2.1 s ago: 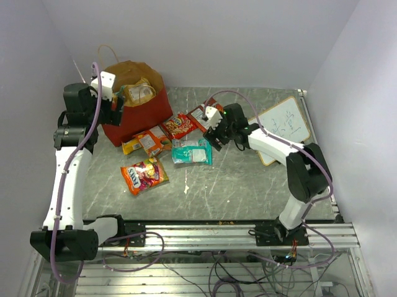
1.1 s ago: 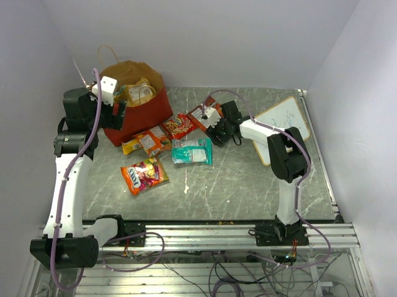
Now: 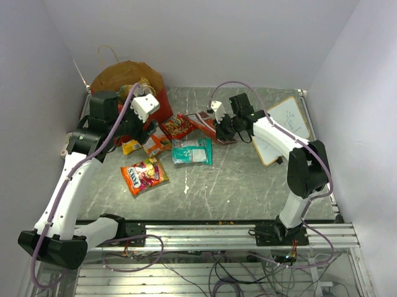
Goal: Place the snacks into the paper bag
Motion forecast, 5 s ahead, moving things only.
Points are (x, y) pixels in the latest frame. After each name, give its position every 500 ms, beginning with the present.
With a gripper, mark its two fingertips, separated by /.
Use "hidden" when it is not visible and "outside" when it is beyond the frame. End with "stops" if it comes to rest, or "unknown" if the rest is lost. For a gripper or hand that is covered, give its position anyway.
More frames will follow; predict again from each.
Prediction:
large dark red chip bag: (209, 127) (200, 137) (197, 146) (198, 155) (198, 156) (192, 155) (181, 151) (168, 143) (151, 123) (132, 93) (121, 68)
robot's left gripper: (143, 114)/(157, 130) (169, 126)/(174, 146) (184, 133)/(185, 156) (189, 138)/(188, 158) (189, 148)/(189, 151) (184, 149)/(184, 149) (173, 142)/(173, 142) (162, 136)/(162, 136) (146, 114)/(146, 114) (126, 78)/(126, 78) (110, 43)/(110, 43)
robot's right gripper: (216, 138)/(216, 138) (212, 139)/(213, 138) (212, 145)/(212, 144) (211, 152)/(211, 151) (211, 155)/(211, 154) (211, 158)/(211, 147) (216, 152)/(217, 137) (224, 154)/(227, 141) (227, 155)/(230, 143) stops

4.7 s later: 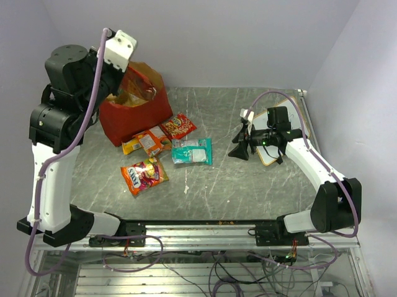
large dark red chip bag: (125, 82) (120, 61) (123, 61) (134, 80) (136, 92) (134, 99) (133, 103) stops
robot's left gripper: (118, 64)/(118, 64) (113, 37)/(113, 37) (121, 42)/(121, 42) (136, 66)/(136, 66) (140, 83)/(140, 83) (138, 93)/(138, 93) (138, 97)/(138, 97) (140, 95)/(140, 95) (137, 99)/(140, 101) (127, 91)/(139, 98) (109, 77)/(130, 88)

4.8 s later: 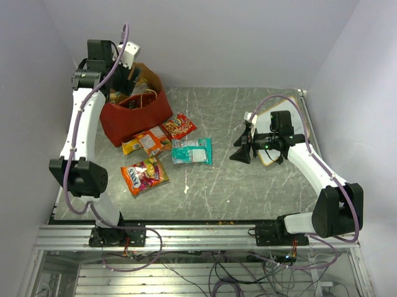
orange Fox's candy bag: (145, 175) (145, 175) (145, 175) (145, 175) (145, 175) (145, 174) (146, 175) (146, 172) (145, 158) (142, 141) (134, 113)
robot's left gripper: (115, 77)/(133, 88) (106, 85)/(129, 98) (121, 139)/(135, 157) (128, 166)/(136, 184) (134, 163)/(141, 179) (138, 167)/(142, 176) (141, 170)/(141, 171) (142, 174)/(142, 174) (140, 168)/(140, 168) (132, 136)/(132, 136) (116, 94)/(116, 94)

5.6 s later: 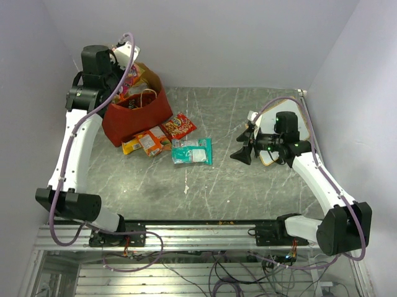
orange Fox's candy bag: (124, 75) (130, 80) (131, 87) (132, 91) (133, 95) stops
robot's left gripper: (114, 75)/(114, 75) (123, 76)/(123, 76) (129, 82)/(129, 82) (131, 93)/(131, 93) (129, 89)/(133, 95) (113, 71)/(130, 85) (104, 77)/(126, 91) (153, 126)/(164, 146) (174, 147)/(175, 166) (178, 149)/(176, 167) (179, 150)/(177, 167)
robot's right gripper: (230, 156)/(236, 140) (232, 154)/(240, 136) (232, 154)/(240, 136) (232, 153)/(241, 135) (232, 153)/(241, 136) (232, 153)/(241, 135) (232, 153)/(240, 135) (232, 153)/(241, 135) stops

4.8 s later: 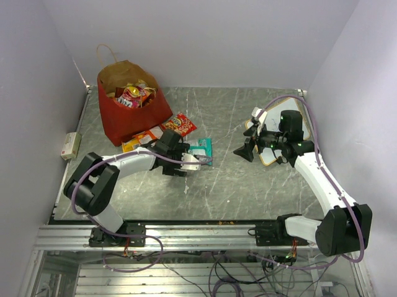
teal snack pouch: (192, 152) (193, 151) (193, 151) (186, 155) (181, 148) (167, 126) (148, 99) (129, 76) (128, 80) (127, 84) (129, 90)
robot's left gripper: (178, 151)/(176, 169) (178, 152)/(177, 163) (177, 156)/(177, 156) (180, 143)/(180, 143) (173, 138)/(173, 138) (159, 108)/(159, 108) (140, 74)/(140, 74) (117, 46)/(117, 46) (106, 41)/(106, 41) (118, 59)/(118, 59) (127, 74)/(127, 74)

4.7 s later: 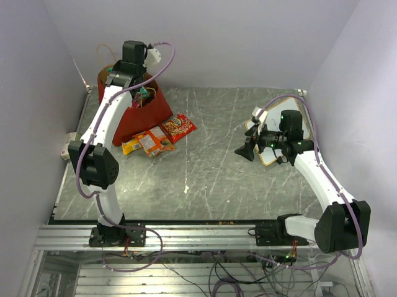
teal snack pouch: (128, 87) (130, 92) (133, 97) (132, 102) stops
orange snack packet with white label: (153, 142) (153, 142) (153, 142) (153, 142) (153, 142) (153, 142) (153, 142) (153, 142) hidden hidden (158, 159)
robot's left gripper: (121, 68)/(121, 68) (128, 81)/(128, 81) (124, 85)/(126, 87) (107, 68)/(120, 78) (129, 119)/(145, 136) (147, 151)/(152, 171) (151, 146)/(153, 164) (151, 149)/(152, 160) (151, 154)/(152, 154) (150, 147)/(150, 147) (150, 149)/(150, 149)

